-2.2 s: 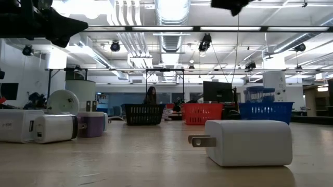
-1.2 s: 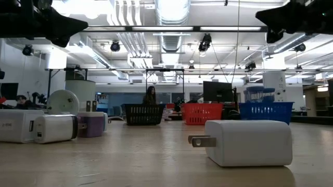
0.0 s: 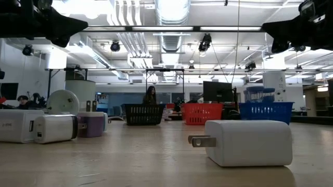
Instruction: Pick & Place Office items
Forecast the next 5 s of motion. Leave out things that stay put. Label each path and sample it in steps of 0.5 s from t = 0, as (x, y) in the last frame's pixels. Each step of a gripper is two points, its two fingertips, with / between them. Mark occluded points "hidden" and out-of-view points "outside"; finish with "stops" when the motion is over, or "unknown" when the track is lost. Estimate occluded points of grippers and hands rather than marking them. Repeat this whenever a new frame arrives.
blue and white USB charger: (97, 122) (97, 122) (97, 122) (97, 122) (97, 122) (97, 122) (97, 122) (97, 122) (98, 122) (101, 111) (106, 89)
robot's left gripper: (86, 27)/(86, 27) (94, 23)/(94, 23) (114, 13)/(113, 12) (119, 45)/(113, 38) (115, 71)/(99, 61) (114, 91)/(95, 86) (114, 94)/(93, 91) (114, 98)/(93, 96) (115, 101)/(93, 102) (116, 103)/(97, 104) (115, 102)/(101, 102)

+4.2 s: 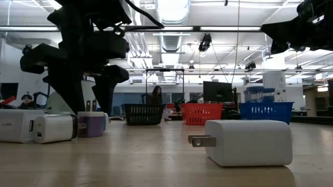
blue and white USB charger: (98, 122) (103, 100) (108, 79) (113, 47) (113, 23) (102, 18) (85, 9) (88, 21) (88, 27) (89, 33) (89, 36)
robot's left gripper: (116, 101)/(95, 102) (115, 103)/(99, 104) (117, 87)/(104, 87) (117, 28)/(109, 25) (111, 12)/(108, 9) (92, 12)/(90, 7) (84, 15)/(81, 9) (86, 26)/(83, 22) (86, 29)/(84, 26) (87, 34)/(83, 31) (87, 37)/(83, 36)

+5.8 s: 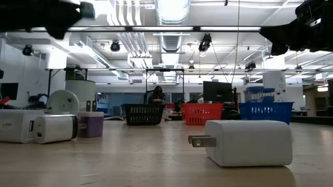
blue and white USB charger: (86, 10) (118, 29) (143, 59) (145, 93) (144, 108) (144, 113) (144, 118) stops
robot's left gripper: (85, 15)/(82, 9) (106, 19)/(109, 14) (136, 51)/(140, 52) (141, 82)/(143, 83) (143, 96)/(146, 97) (143, 93)/(146, 94) (137, 52)/(138, 50) (105, 16)/(105, 16) (92, 20)/(92, 19) (85, 24)/(85, 24) (87, 37)/(86, 37)

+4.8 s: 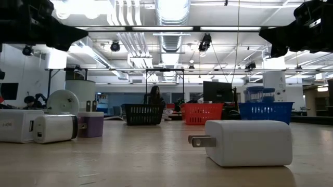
robot's left gripper: (86, 35)/(86, 35) (87, 40)/(87, 40) (87, 40)/(87, 40) (87, 40)/(87, 40) (87, 40)/(87, 40) (88, 37)/(87, 36) (88, 8)/(87, 7) (94, 16)/(94, 16) (49, 13)/(49, 13) outside outside

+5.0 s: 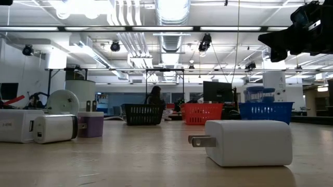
pink hourglass: hidden hidden hidden hidden hidden hidden (48, 9) (66, 15) (84, 20) (86, 31) (89, 41)
robot's left gripper: outside outside outside outside outside outside outside outside (77, 14)/outside (77, 31)/(70, 18) (80, 46)/(73, 34)

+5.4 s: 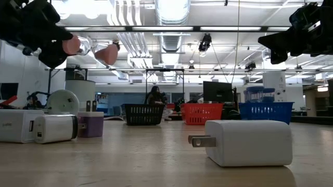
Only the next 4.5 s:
pink hourglass: (91, 49) (88, 52) (110, 19) (142, 5) (172, 5) (203, 7) (217, 7) (220, 6) (221, 11) (222, 15)
robot's left gripper: (80, 49)/(73, 38) (79, 51)/(72, 40) (99, 13)/(92, 0) outside outside outside outside (193, 1)/outside (196, 6)/outside (196, 7)/outside
robot's right gripper: (258, 40)/(258, 40) (258, 40)/(258, 40) (255, 39)/(255, 39) (255, 40)/(255, 40) (255, 40)/(255, 40) (255, 40)/(255, 40) (262, 25)/(257, 28) (260, 17)/(254, 16) (248, 12)/(243, 8) (229, 20)/(224, 16)

